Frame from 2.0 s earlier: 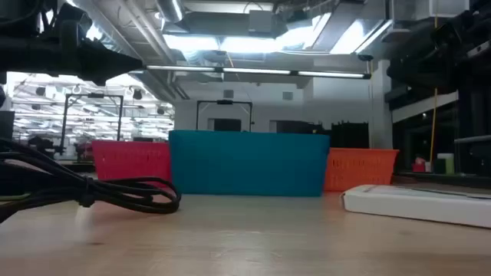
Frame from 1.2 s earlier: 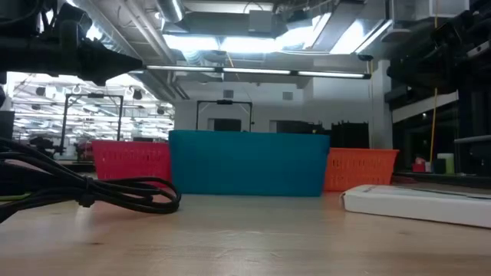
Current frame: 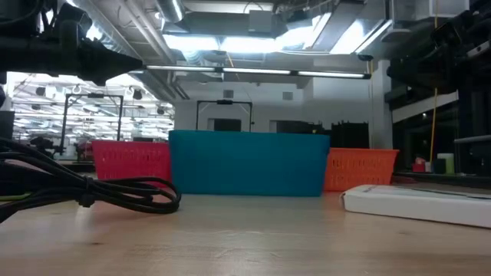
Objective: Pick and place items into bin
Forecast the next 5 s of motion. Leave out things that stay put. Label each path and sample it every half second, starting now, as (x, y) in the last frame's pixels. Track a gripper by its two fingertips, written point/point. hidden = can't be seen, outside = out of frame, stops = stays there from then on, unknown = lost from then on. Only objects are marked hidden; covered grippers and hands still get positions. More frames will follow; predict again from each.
robot's left gripper: (140, 64)/(140, 63) (140, 64)/(140, 63) (140, 64)/(140, 63) (140, 64)/(140, 63) (140, 63)/(140, 63) (130, 50)/(130, 50) (135, 54)/(135, 54) (138, 58)/(137, 58) (146, 47)/(146, 47) (146, 57)/(146, 57) (107, 56)/(107, 56)
robot's right gripper: (388, 73)/(388, 73) (388, 73)/(388, 73) (388, 73)/(388, 73) (388, 73)/(388, 73) (388, 72)/(388, 73) (388, 71)/(388, 71) (388, 55)/(388, 55) (379, 58)/(379, 58) (358, 36)/(358, 36) (346, 44)/(346, 44) (341, 56)/(341, 56)

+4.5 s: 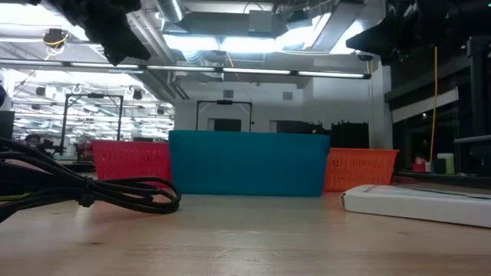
robot's left gripper: (146, 57)/(146, 57) (107, 56)/(107, 56) (80, 75)/(80, 74) (81, 76)/(80, 75) (79, 79)/(74, 74) (50, 108)/(39, 108) (42, 135)/(29, 139) (38, 155)/(23, 159) (35, 158)/(19, 162) (35, 158)/(22, 162) (26, 159)/(21, 162)
robot's right gripper: (346, 44)/(346, 44) (341, 56)/(341, 56) (333, 61)/(333, 61) stops

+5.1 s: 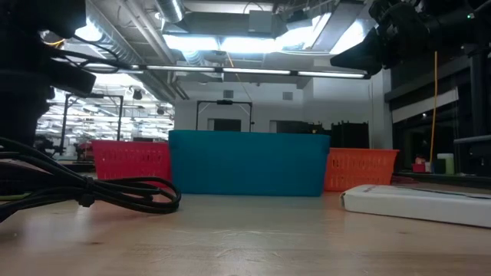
small pink box: hidden hidden hidden hidden hidden hidden hidden hidden (185, 43) (205, 50) (217, 54)
robot's left gripper: (24, 159)/(24, 162) (25, 159)/(45, 159) (27, 162)/(53, 161) (13, 172)/(40, 174) (12, 174)/(33, 177) (9, 169)/(21, 170) (51, 120)/(61, 117) (114, 92)/(120, 88) (184, 54)/(187, 48) (214, 58)/(215, 53) (224, 59)/(225, 53)
robot's right gripper: (331, 62)/(331, 62) (331, 62)/(331, 62) (331, 62)/(331, 62) (331, 62)/(331, 62) (331, 63)/(331, 63) (331, 63)/(331, 63) (331, 63)/(331, 63) (331, 63)/(331, 63) (331, 63)/(331, 63) (327, 75)/(327, 75) (322, 77)/(322, 77)

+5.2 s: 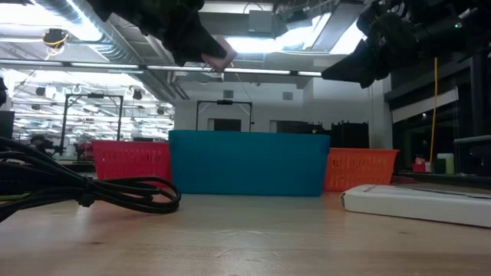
robot's left gripper: (224, 60)/(225, 55) (237, 87)/(238, 83) (244, 124)/(246, 121) (238, 163)/(241, 162) (239, 165)/(242, 166) (244, 148)/(245, 148) (251, 91)/(251, 90) (226, 72)/(225, 70) (206, 46)/(205, 45) (207, 49)/(207, 49) (214, 41)/(214, 41)
robot's right gripper: (322, 75)/(321, 75) (321, 72)/(321, 72) (317, 84)/(317, 84) (311, 86)/(311, 86) (310, 86)/(310, 86) (310, 86)/(310, 86) (311, 88)/(311, 88) (316, 88)/(316, 88) (314, 81)/(314, 81) (313, 60)/(313, 60) (336, 70)/(336, 70)

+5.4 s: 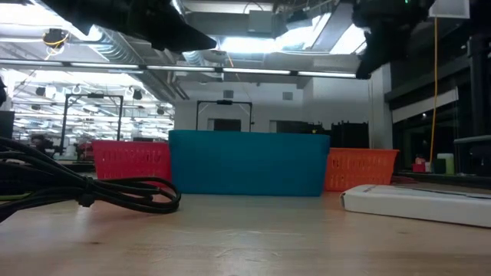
red cable bundle: (396, 181) (396, 181) (396, 181) (396, 181) (396, 181) (396, 181) (396, 181) (381, 156) (367, 131) (352, 107) (338, 92)
robot's right gripper: (359, 79)/(359, 79) (362, 104)/(365, 106) (367, 123)/(366, 123) (392, 142)/(387, 141) (393, 165)/(387, 162) (399, 173)/(393, 170) (403, 187)/(398, 185) (392, 179)/(391, 179) (377, 151)/(377, 151) (343, 104)/(343, 104) (327, 89)/(327, 89)

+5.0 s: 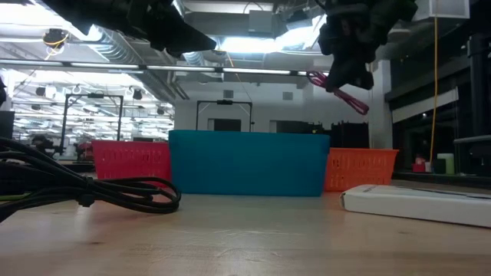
red cable bundle: (338, 92) (339, 110) (337, 129) hidden hidden hidden hidden hidden hidden hidden hidden
robot's left gripper: (215, 44)/(215, 44) (215, 44)/(215, 44) (215, 44)/(215, 44) (215, 44)/(215, 44) (215, 44)/(215, 44) (215, 44)/(215, 44) (214, 45)/(214, 45) (214, 45)/(214, 45) (214, 27)/(214, 27) (246, 22)/(246, 22) (303, 25)/(303, 25)
robot's right gripper: (327, 89)/(327, 89) (327, 109)/(327, 109) (323, 130)/(323, 130) (331, 139)/(331, 139) (330, 139)/(332, 141) (325, 131)/(328, 133) (325, 91)/(325, 93) (333, 67)/(333, 68) (365, 77)/(365, 77) (386, 61)/(386, 61) (447, 75)/(447, 75)

